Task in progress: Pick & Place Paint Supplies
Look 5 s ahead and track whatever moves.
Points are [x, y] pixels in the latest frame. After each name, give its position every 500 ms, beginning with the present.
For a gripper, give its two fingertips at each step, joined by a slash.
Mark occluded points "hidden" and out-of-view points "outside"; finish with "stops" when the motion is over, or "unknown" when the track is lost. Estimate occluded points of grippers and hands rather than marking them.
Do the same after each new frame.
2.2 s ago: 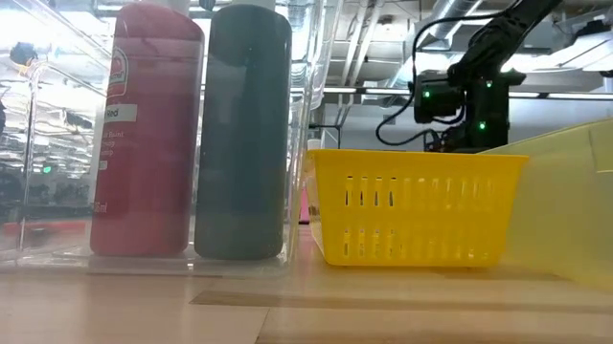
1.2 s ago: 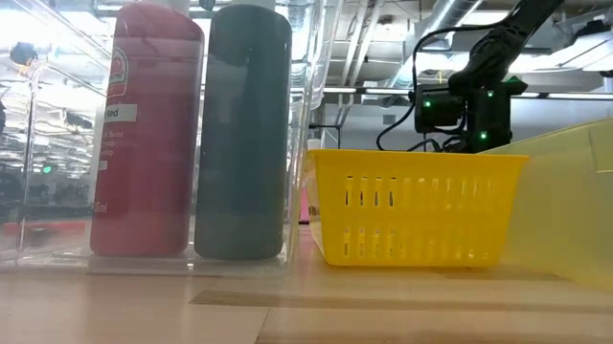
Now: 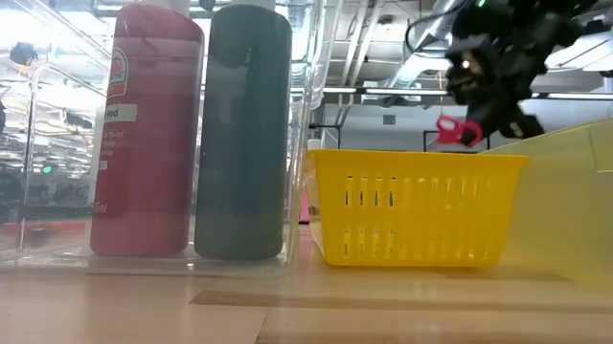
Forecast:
pink-handled scissors: [455, 133] [450, 98] [445, 63] [417, 82] [401, 100] [395, 117] [414, 181] [418, 227] [414, 247] stops
robot's left gripper: outside outside outside outside outside outside outside outside outside outside [225, 16]/[229, 13]
robot's right gripper: [465, 143]/[465, 143] [491, 94]/[491, 94] [460, 85]/[460, 85] [441, 105]/[441, 105] [418, 134]/[418, 134] [418, 134]/[418, 134] [418, 135]/[421, 139] [400, 126]/[411, 141] [390, 118]/[400, 132] [412, 98]/[419, 106] [422, 54]/[427, 61]

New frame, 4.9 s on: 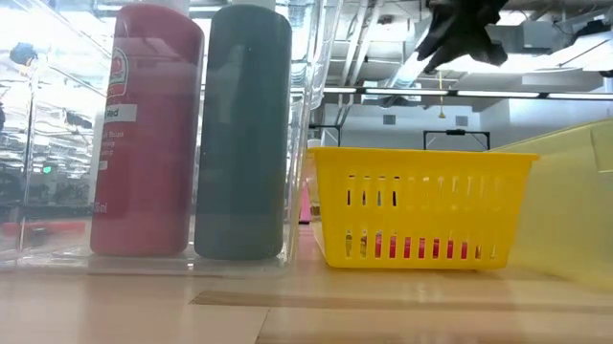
orange-red scissors: [53, 231] [53, 231] [53, 231] [53, 231] [53, 231] [56, 231] [66, 229] [72, 228] [75, 228] [78, 227] [84, 224]
robot's left gripper: outside [205, 74]/[207, 71] [144, 131]/[142, 127] [109, 138]/[103, 134] [97, 195]/[90, 193] [93, 207]/[85, 207] [103, 207]/[95, 208] [111, 207]/[107, 207] [122, 189]/[116, 189] [119, 202]/[111, 204] [119, 207]/[111, 208]
robot's right gripper: [419, 63]/[425, 70] [429, 46]/[433, 53] [430, 43]/[435, 50] [431, 41]/[435, 49] [439, 42]/[443, 50] [443, 45]/[447, 53] [447, 49]/[451, 57] stops

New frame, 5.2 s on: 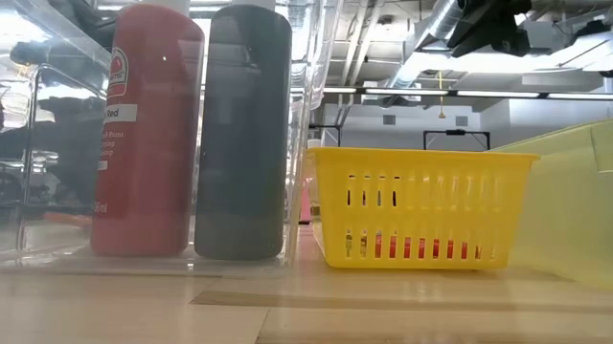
robot's left gripper: [121, 209]/[114, 210] [116, 212]/[113, 212] [134, 184]/[130, 184] [127, 200]/[118, 201] [124, 199]/[115, 199] [125, 199]/[116, 199] [122, 199]/[112, 199] [128, 192]/[124, 192] [99, 186]/[97, 185] [92, 201]/[88, 201] [98, 213]/[97, 214]

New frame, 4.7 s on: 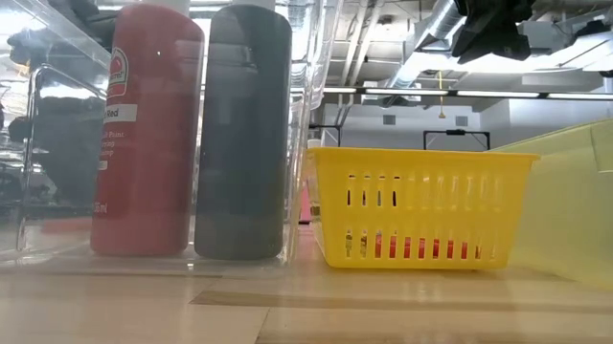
orange-red scissors: [86, 226] [101, 215] [114, 217] [112, 223] [112, 225] [107, 227] [105, 227] [102, 220] [102, 206] hidden hidden
clear plastic bin: [144, 124] [147, 125] [159, 130] stops
red paint bottle: [148, 122] [151, 125] [160, 133] stops
robot's left gripper: [95, 201]/[91, 201] [110, 214]/[115, 215] [115, 206]/[125, 204] [144, 172]/[145, 171] [130, 194]/[122, 195] [125, 213]/[116, 216] [112, 220]/[111, 220] [100, 208]/[100, 208] [118, 196]/[118, 196] [143, 175]/[143, 175] [198, 112]/[198, 112]
robot's right gripper: [454, 58]/[458, 65] [455, 58]/[458, 65] [455, 58]/[458, 65] [455, 58]/[458, 65] [456, 57]/[459, 64] [456, 57]/[460, 64] [457, 58]/[460, 65] [455, 56]/[458, 64] [452, 54]/[455, 61] [450, 55]/[454, 62] [438, 50]/[441, 57]

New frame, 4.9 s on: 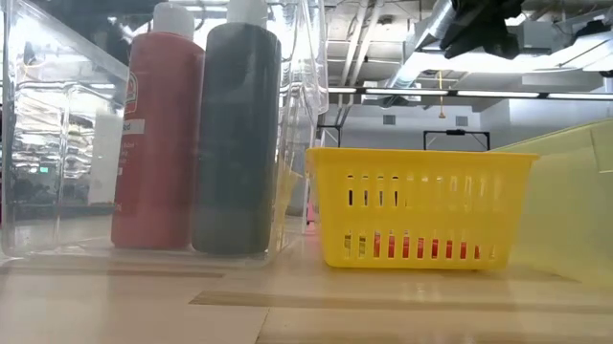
orange-red scissors: hidden hidden hidden hidden [335, 35] [341, 30] [348, 25] [356, 34] [382, 67] [419, 48] [421, 39]
robot's left gripper: [185, 127]/[185, 127] [249, 69]/[249, 69] [301, 34]/[301, 34] [323, 37]/[323, 37] [336, 34]/[336, 34] [342, 26]/[342, 26] [346, 19]/[346, 19] [339, 21]/[342, 19] [274, 6]/[282, 2] outside [240, 8]/[245, 0]
robot's right gripper: [441, 51]/[445, 58] [411, 43]/[414, 51] [366, 28]/[374, 48] [359, 15]/[366, 40] [359, 17]/[366, 41] [359, 17]/[366, 41] [358, 13]/[363, 31] [360, 21]/[361, 23] [389, 62]/[390, 63] [425, 54]/[426, 57] [430, 31]/[430, 34]

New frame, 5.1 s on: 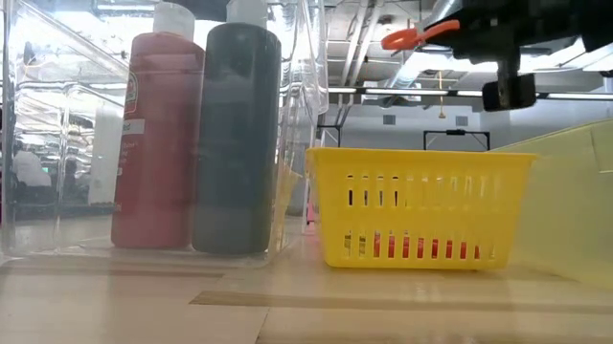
orange-red scissors: [420, 37] [399, 22] [408, 70] [423, 118] [416, 170] [419, 226] [421, 238] stops
dark green paint bottle: [238, 131] [238, 131] [238, 131] [238, 131] [238, 131] [238, 131] [238, 131] [239, 129] [243, 125] stops
robot's left gripper: [240, 12]/[246, 4] [240, 13]/[246, 6] [241, 6]/outside [241, 3]/outside [240, 3]/outside [240, 11]/[244, 3] [243, 89]/[243, 89] [229, 117]/[229, 117] [213, 116]/[213, 116] [212, 95]/[212, 95] [204, 53]/[204, 53]
robot's right gripper: [429, 33]/[429, 36] [441, 6]/[442, 11] [426, 69]/[428, 73] [438, 110]/[440, 115] [422, 113]/[427, 124] [411, 63]/[425, 101] [421, 32]/[422, 34] [426, 22]/[426, 22] [425, 25]/[425, 25] [442, 48]/[442, 48] outside

